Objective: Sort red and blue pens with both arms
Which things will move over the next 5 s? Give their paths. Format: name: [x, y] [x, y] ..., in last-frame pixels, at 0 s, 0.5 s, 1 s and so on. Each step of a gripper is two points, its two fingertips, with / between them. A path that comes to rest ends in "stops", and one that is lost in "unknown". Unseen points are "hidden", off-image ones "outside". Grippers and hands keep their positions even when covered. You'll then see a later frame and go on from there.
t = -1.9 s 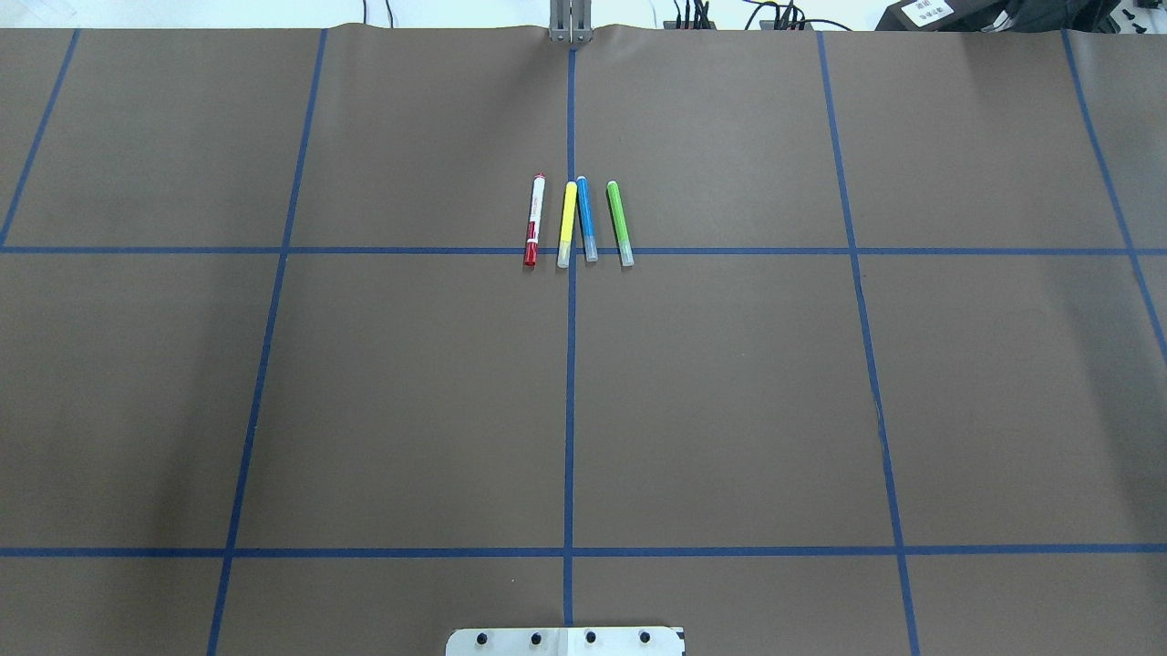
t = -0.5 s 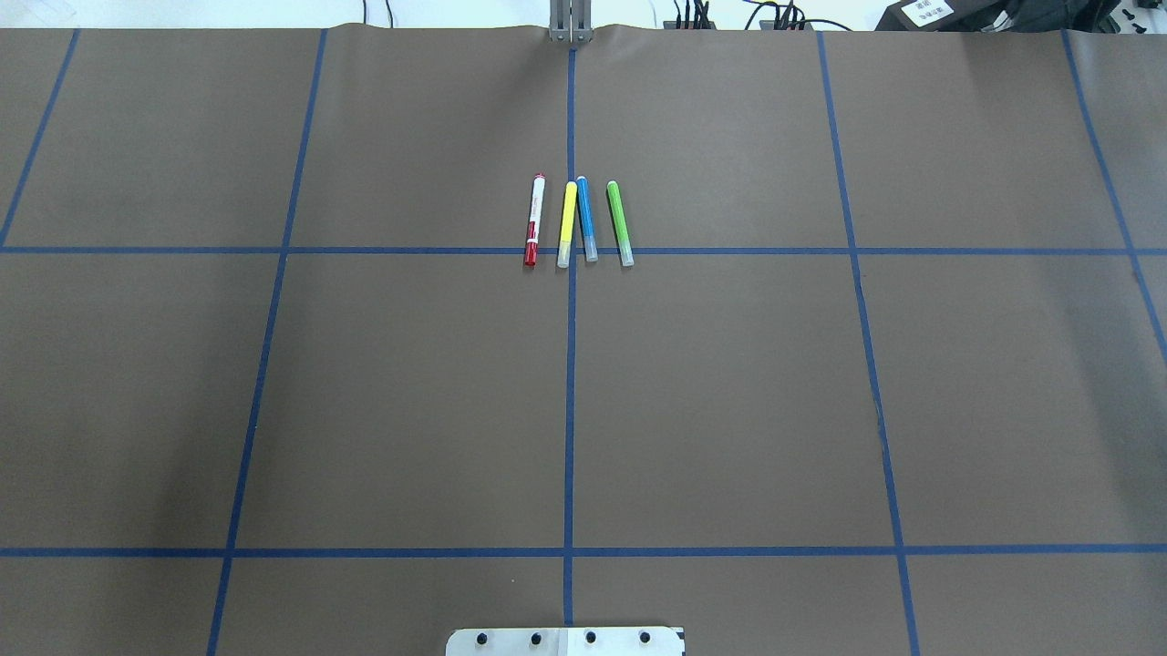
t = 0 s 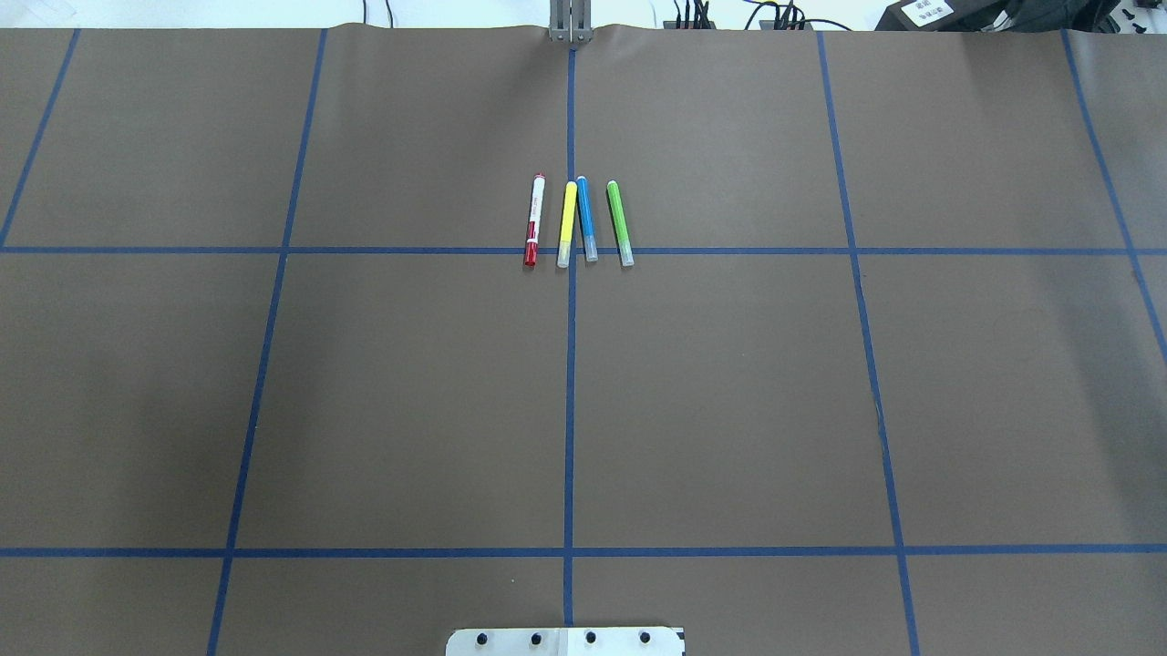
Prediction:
left gripper: outside outside [264, 166]/[337, 184] [345, 170]/[418, 184] [449, 183]/[519, 193] [476, 206]/[543, 211] [494, 220]/[551, 224] [506, 228]/[548, 232] [516, 234]/[544, 238] [517, 228]/[540, 231] [517, 222]/[535, 224]

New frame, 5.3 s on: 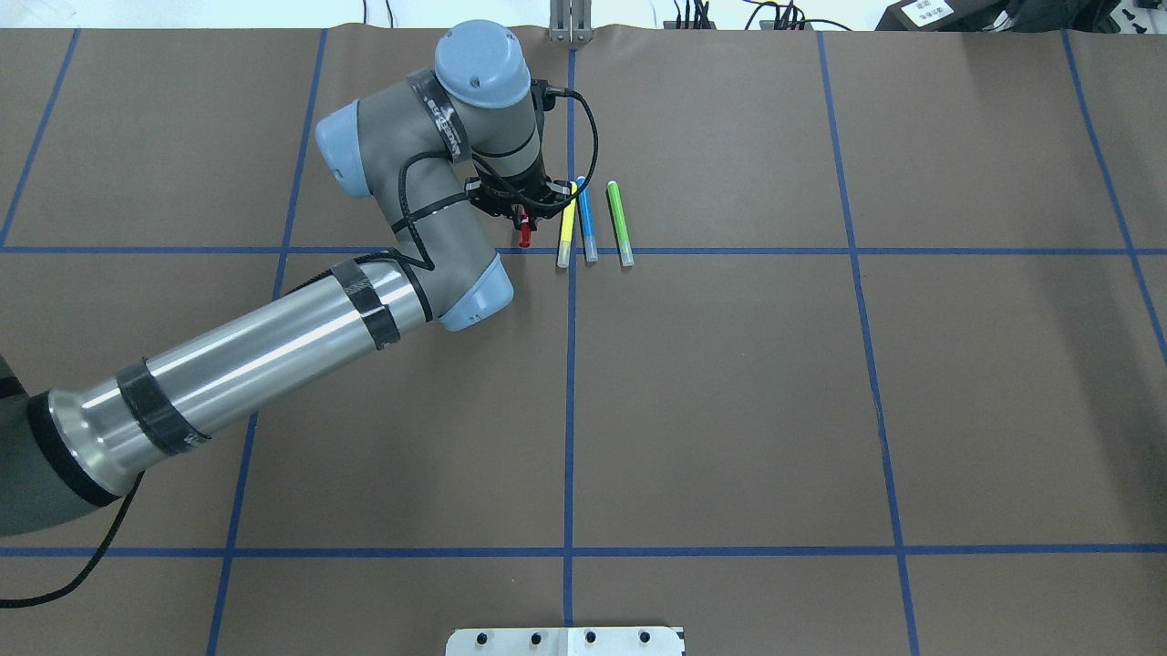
red and white pen: [529, 199] [430, 182] [306, 173] [177, 177] hidden hidden hidden hidden hidden hidden hidden
left gripper: [518, 219]/[532, 220] [415, 205]/[432, 208] [287, 196]/[305, 200] [157, 199]/[177, 204] outside outside outside outside outside outside outside
right gripper: outside outside outside outside [1042, 189]/[1119, 193] [859, 161]/[935, 165] [733, 138]/[807, 139] [623, 157]/[690, 155] [568, 199]/[623, 196] [562, 219]/[604, 216] [571, 226]/[600, 224]

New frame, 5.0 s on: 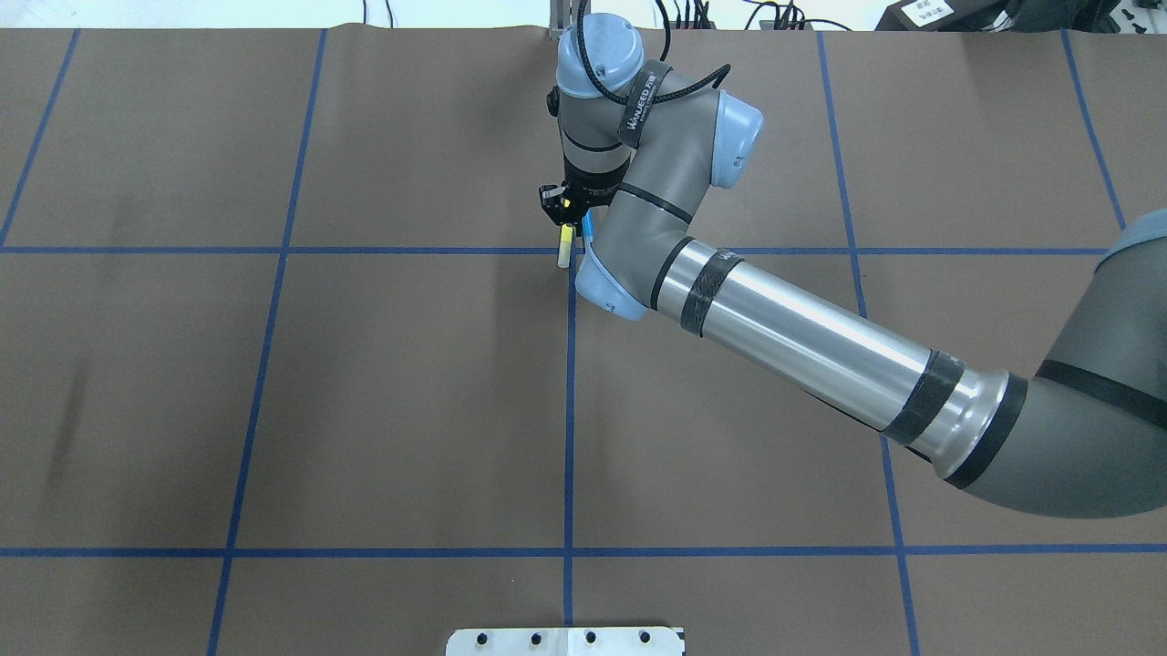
blue pen: [587, 219] [587, 219] [587, 219] [587, 219] [587, 219] [587, 217] [590, 207] [659, 184] [773, 179] [968, 205] [1121, 228]
right gripper: [571, 226]/[600, 224] [574, 231]/[598, 229] [575, 234]/[598, 232] [576, 237]/[598, 235] [576, 240]/[598, 239] [582, 241]/[596, 239] [585, 231]/[599, 229] [651, 218]/[667, 218] [765, 219]/[782, 219] [967, 240]/[985, 238] [1127, 257]/[1145, 251]

